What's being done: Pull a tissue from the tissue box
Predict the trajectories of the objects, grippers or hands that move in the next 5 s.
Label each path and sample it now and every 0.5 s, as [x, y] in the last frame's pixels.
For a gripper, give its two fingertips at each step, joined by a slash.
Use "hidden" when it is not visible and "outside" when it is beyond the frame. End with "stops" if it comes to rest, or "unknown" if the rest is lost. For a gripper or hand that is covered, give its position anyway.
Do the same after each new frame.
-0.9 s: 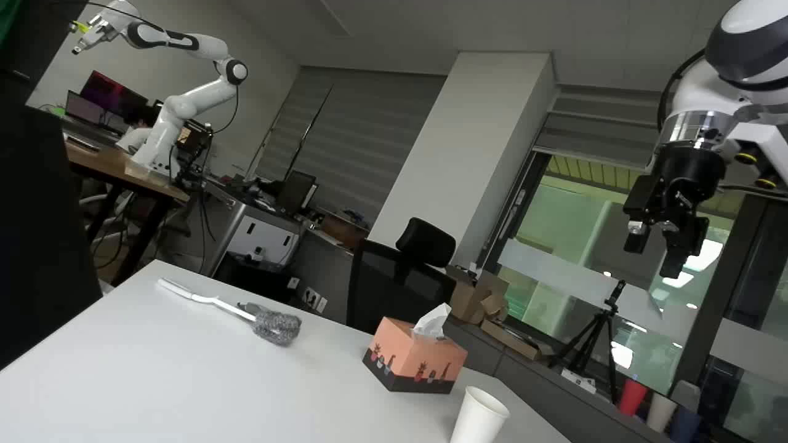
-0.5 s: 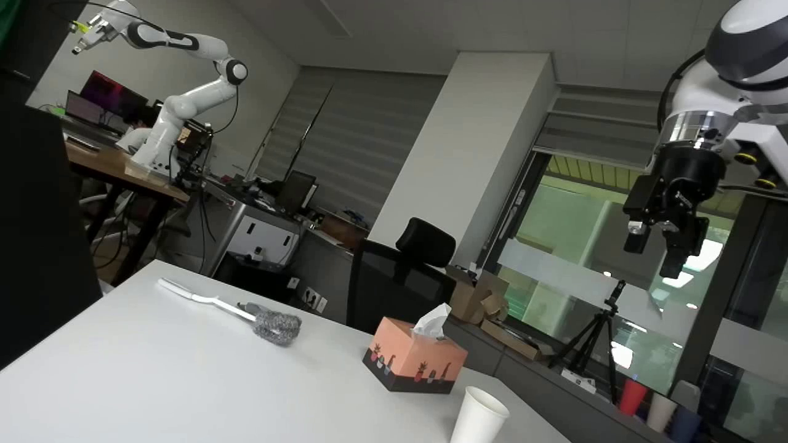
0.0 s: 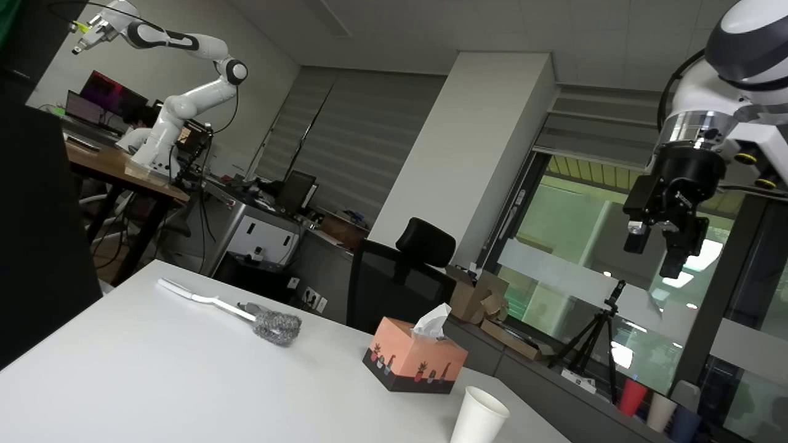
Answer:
gripper: [666, 275]/[634, 252] [620, 285]/[585, 265] [575, 316]/[539, 298] [546, 319]/[512, 301] [546, 319]/[512, 300] [542, 320]/[509, 301] [487, 327]/[458, 305] [443, 323]/[418, 300] [437, 322]/[419, 308] [444, 321]/[440, 318] [470, 307]/[470, 307]

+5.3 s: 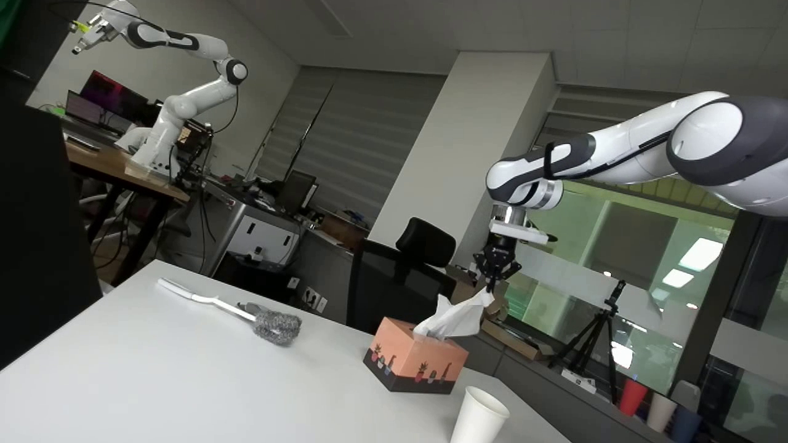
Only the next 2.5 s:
white tissue: [454, 317] [500, 343] [547, 369] [587, 395] [553, 415] [519, 434]
orange tissue box: [416, 357] [425, 361] [434, 364] [442, 368] stops
gripper: [488, 293]/[488, 293] [541, 283]/[541, 283] [603, 305]/[603, 305] [586, 353]/[586, 353] [557, 407]/[555, 408] [536, 362]/[517, 363]

